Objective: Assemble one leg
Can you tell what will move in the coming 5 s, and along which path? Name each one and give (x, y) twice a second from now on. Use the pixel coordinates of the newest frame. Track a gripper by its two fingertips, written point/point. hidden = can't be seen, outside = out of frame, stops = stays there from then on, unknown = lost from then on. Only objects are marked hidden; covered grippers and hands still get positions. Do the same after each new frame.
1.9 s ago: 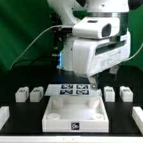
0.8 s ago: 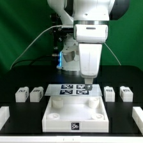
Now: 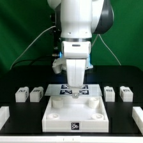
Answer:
white square tabletop: (76, 115) (76, 115) (75, 115) (75, 115) (81, 117) (102, 122) (109, 123) stops
gripper: (75, 97)/(75, 90) (76, 105)/(76, 97) (76, 103)/(76, 99) (76, 101)/(76, 100) (79, 102)/(79, 102) (100, 109)/(100, 108) (104, 110)/(103, 110) (104, 112)/(103, 108) (104, 115)/(102, 106) (104, 115)/(102, 106) (104, 104)/(107, 97)

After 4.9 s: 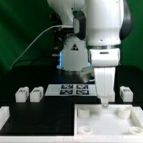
white table leg: (126, 94) (126, 94) (126, 94) (126, 94) (126, 94) (126, 94) (127, 94) (128, 94) (129, 94) (129, 93) (130, 89)
gripper: (105, 107)/(104, 99) (103, 94)/(116, 89) (113, 91)/(134, 88) (116, 93)/(138, 90) (122, 91)/(142, 90) (119, 90)/(139, 90) (119, 92)/(138, 92) (120, 94)/(139, 94) (125, 94)/(133, 94) (125, 94)/(133, 94) (124, 81)/(133, 80)

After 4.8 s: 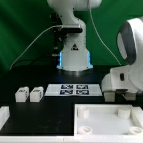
white table leg: (129, 93) (131, 84) (132, 76) (134, 68) (136, 88) (138, 103) (137, 110) (137, 112) (136, 117) (136, 116) (135, 116)
gripper: (124, 91)/(133, 90) (126, 73)/(135, 72) (125, 65)/(135, 63) (127, 64)/(138, 63) (129, 79)/(141, 78) (131, 99)/outside (130, 105)/(142, 104) (130, 106)/(142, 104) (129, 112)/(142, 110) (128, 111)/(142, 110) (121, 113)/outside

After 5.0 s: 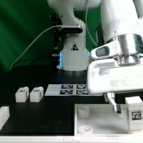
gripper: (121, 113)/outside (120, 113)/outside (118, 102)/outside (118, 102)/outside (116, 107)/outside (122, 94)/outside (123, 106)/outside (120, 109)/outside (127, 109)/(142, 108) (124, 107)/(138, 108) (121, 106)/(129, 109)

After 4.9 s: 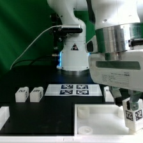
white table leg: (134, 117) (138, 118) stops
gripper: (121, 106)/(130, 109) (130, 103)/(132, 107) (128, 101)/outside (122, 104)/outside (122, 111)/outside (128, 109)/(140, 113) (131, 107)/(134, 112) (130, 105)/outside (123, 109)/outside (121, 110)/outside (126, 109)/(138, 112)

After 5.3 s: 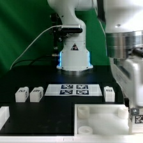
gripper: (129, 107)/(134, 112) (127, 105)/(134, 116) (126, 108)/outside (121, 112)/outside (129, 112)/outside (130, 111)/(139, 116) (131, 110)/(133, 116) (136, 108)/outside (123, 112)/outside (119, 114)/outside (127, 114)/(140, 117)

